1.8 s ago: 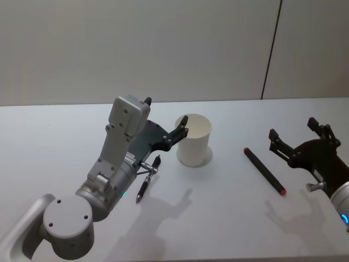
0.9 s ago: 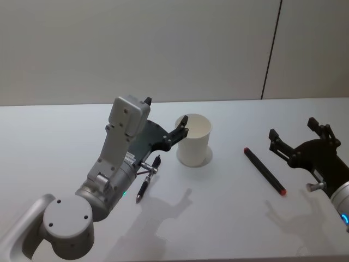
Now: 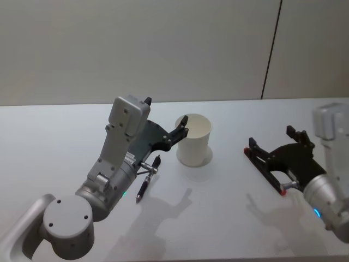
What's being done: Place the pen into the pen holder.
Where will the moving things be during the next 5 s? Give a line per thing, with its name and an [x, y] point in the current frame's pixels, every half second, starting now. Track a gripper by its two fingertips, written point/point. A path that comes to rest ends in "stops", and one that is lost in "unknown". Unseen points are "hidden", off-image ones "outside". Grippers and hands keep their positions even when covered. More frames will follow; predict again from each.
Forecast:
black marker with red ends: [264, 171] [264, 171] [264, 171] [264, 171] [264, 171] [264, 171] [264, 171] [264, 171] [265, 169] [265, 163] [263, 143]
robot's right gripper: [250, 142]/[286, 130] [245, 142]/[277, 128] [244, 145]/[273, 131] [240, 146]/[268, 133] [237, 147]/[263, 135] [235, 152]/[261, 140] [236, 154]/[257, 145] [240, 155]/[252, 150] [245, 155]/[249, 153] [245, 144]/[249, 142] [243, 118]/[248, 116]

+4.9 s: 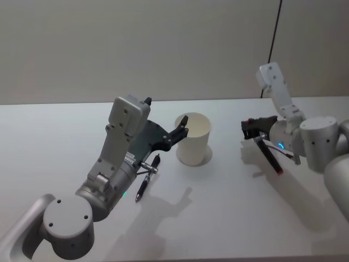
black marker with red ends: [264, 147] [257, 125] [243, 104] [223, 90] [210, 88] [202, 90] [197, 93] [197, 98] [197, 100] [198, 101] [199, 113]
robot's right gripper: [244, 125]/[249, 123] [239, 100]/[244, 97] [226, 75]/[231, 72] [206, 60]/[211, 57] [191, 55]/[196, 53] [184, 58]/[189, 55] [182, 63]/[187, 61] [183, 69]/[188, 67] [183, 71]/[188, 68] [185, 66]/[190, 64] [186, 63]/[191, 61]

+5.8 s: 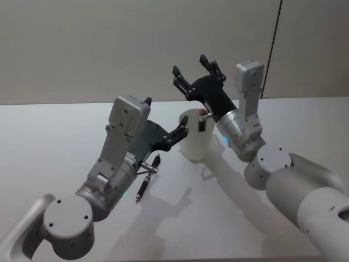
black marker with red ends: [201, 133] [201, 135] [200, 136] [193, 136] stops
robot's left gripper: [148, 101]/[183, 119] [148, 101]/[183, 119] [148, 101]/[183, 119] [148, 101]/[183, 119] [148, 101]/[183, 119] [148, 101]/[183, 119] [148, 101]/[183, 119] [148, 101]/[183, 119] [148, 101]/[183, 119] [147, 105]/[182, 123] [138, 124]/[171, 141]
robot's right gripper: [175, 68]/[200, 58] [176, 69]/[206, 57] [178, 68]/[208, 56] [185, 71]/[215, 58] [206, 75]/[236, 63] [231, 82]/[263, 71] [254, 101]/[286, 89] [268, 119]/[301, 106] [275, 132]/[308, 118] [278, 136]/[310, 121] [279, 137]/[311, 122]

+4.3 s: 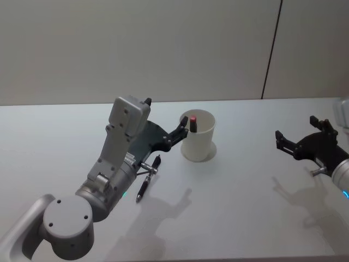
robot's left gripper: [148, 102]/[183, 120] [142, 115]/[176, 132] [130, 142]/[163, 158] [124, 163]/[155, 178] [121, 165]/[151, 177] [124, 167]/[152, 178] [131, 170]/[158, 183] [133, 174]/[160, 186] [135, 178]/[159, 189] [141, 183]/[152, 189] [146, 188]/[149, 189]

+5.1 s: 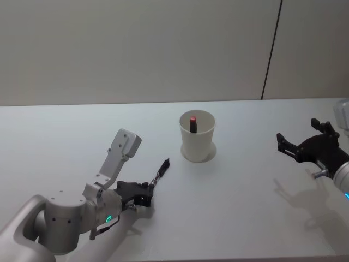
black and silver ballpoint pen: [155, 180] [150, 175] [144, 166] [136, 151] [145, 135] [164, 129] [189, 132] [214, 136] [226, 141] [230, 141] [234, 141]
robot's left gripper: [146, 188]/[149, 190] [144, 187]/[147, 189] [132, 172]/[136, 174] [126, 158]/[130, 160] [133, 145]/[136, 147] [150, 138]/[153, 141] [174, 140]/[177, 143] [197, 144]/[199, 148] [210, 150]/[213, 154] [214, 147]/[217, 151] [217, 147]/[220, 151]

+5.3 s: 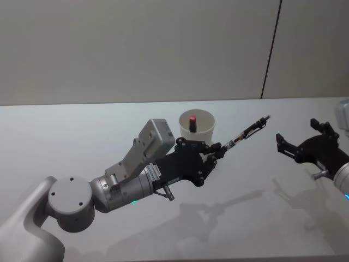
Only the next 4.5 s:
robot's right gripper: [278, 138]/[310, 123] [276, 140]/[307, 124] [271, 149]/[299, 133] [270, 157]/[293, 143] [268, 159]/[285, 147] [259, 154]/[274, 145] [251, 146]/[265, 142] [247, 138]/[260, 140] [243, 130]/[255, 135] [241, 125]/[252, 131]

